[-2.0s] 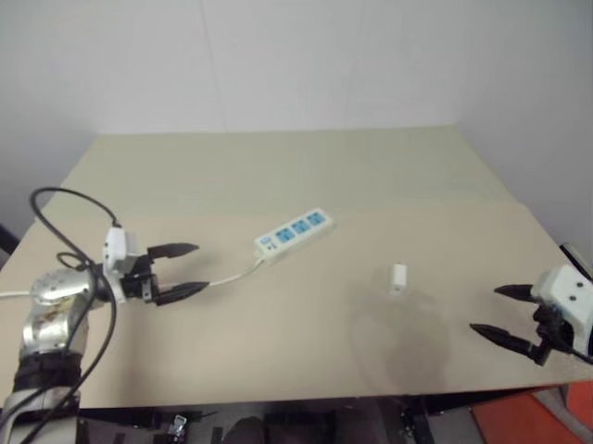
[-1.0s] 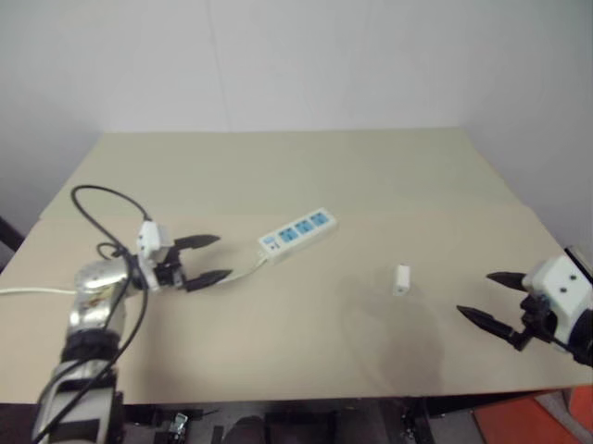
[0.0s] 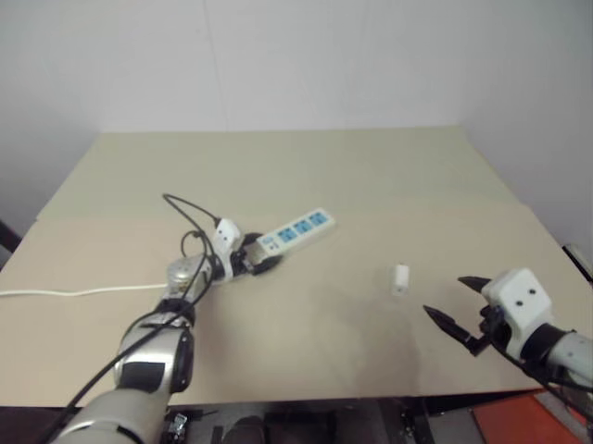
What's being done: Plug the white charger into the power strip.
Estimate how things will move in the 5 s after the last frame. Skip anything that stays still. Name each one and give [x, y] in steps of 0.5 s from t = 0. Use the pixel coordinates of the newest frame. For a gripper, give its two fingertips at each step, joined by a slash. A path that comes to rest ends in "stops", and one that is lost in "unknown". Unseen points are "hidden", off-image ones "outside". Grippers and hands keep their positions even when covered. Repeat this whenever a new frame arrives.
white power strip with blue sockets: [297, 234] [299, 234] [306, 246] [303, 281] [309, 304] [314, 309] [314, 305] [309, 315] [310, 315] [313, 314] [315, 313]
white charger: [401, 279] [401, 279] [401, 279] [400, 279] [399, 279] [399, 279] [399, 279] [395, 279] [393, 278] [371, 265] [349, 252]
left gripper: [265, 234]/[283, 256] [269, 235]/[287, 257] [273, 244]/[289, 267] [269, 268]/[274, 298] [277, 284]/[276, 319] [280, 287]/[279, 323] [279, 285]/[279, 321] [276, 294]/[274, 330] [277, 294]/[276, 330] stops
right gripper: [457, 278]/[423, 305] [456, 277]/[421, 303] [456, 278]/[421, 304] [429, 261]/[419, 304] [399, 276]/[425, 302] [383, 283]/[418, 296] [377, 290]/[412, 299] [378, 289]/[408, 296] [387, 290]/[400, 294] [364, 266]/[370, 272] [342, 241]/[340, 250]

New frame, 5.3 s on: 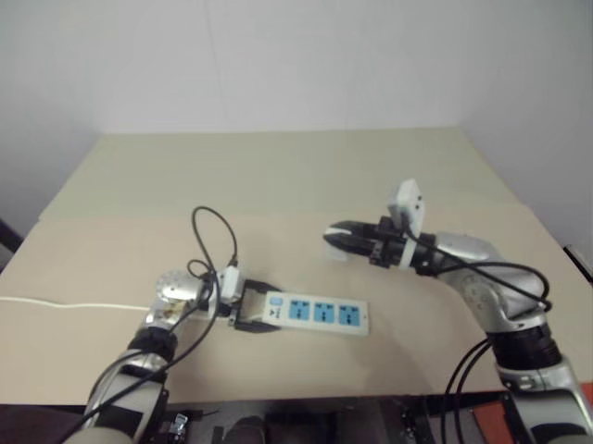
white charger: [336, 244] [322, 255] [303, 270] [299, 278] [296, 287] [297, 288] [299, 290] [299, 291] [296, 293] stops
right gripper: [328, 226]/[322, 237] [314, 236]/[308, 247] [295, 252]/[291, 264] [289, 261]/[286, 273] [284, 270]/[283, 282] [287, 271]/[284, 283] [289, 274]/[287, 286] [289, 275]/[286, 288] [285, 277]/[282, 291] [283, 279]/[280, 294] [290, 275]/[283, 302]

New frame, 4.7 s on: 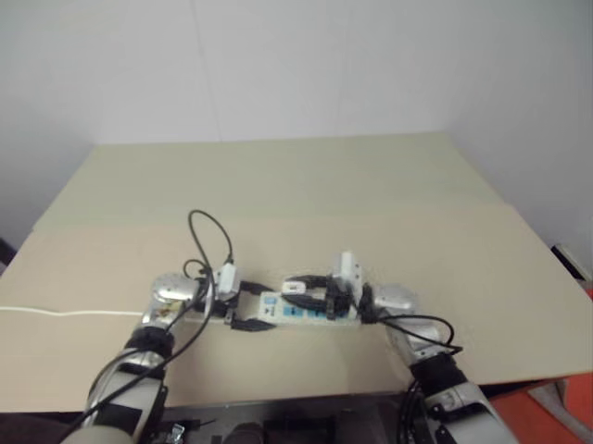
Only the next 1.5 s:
left gripper: [277, 291]/[277, 326] [280, 290]/[280, 326] [257, 287]/[253, 329] [262, 277]/[260, 323]
right gripper: [284, 279]/[281, 295] [294, 273]/[284, 307] [327, 254]/[316, 295] [375, 270]/[369, 316]

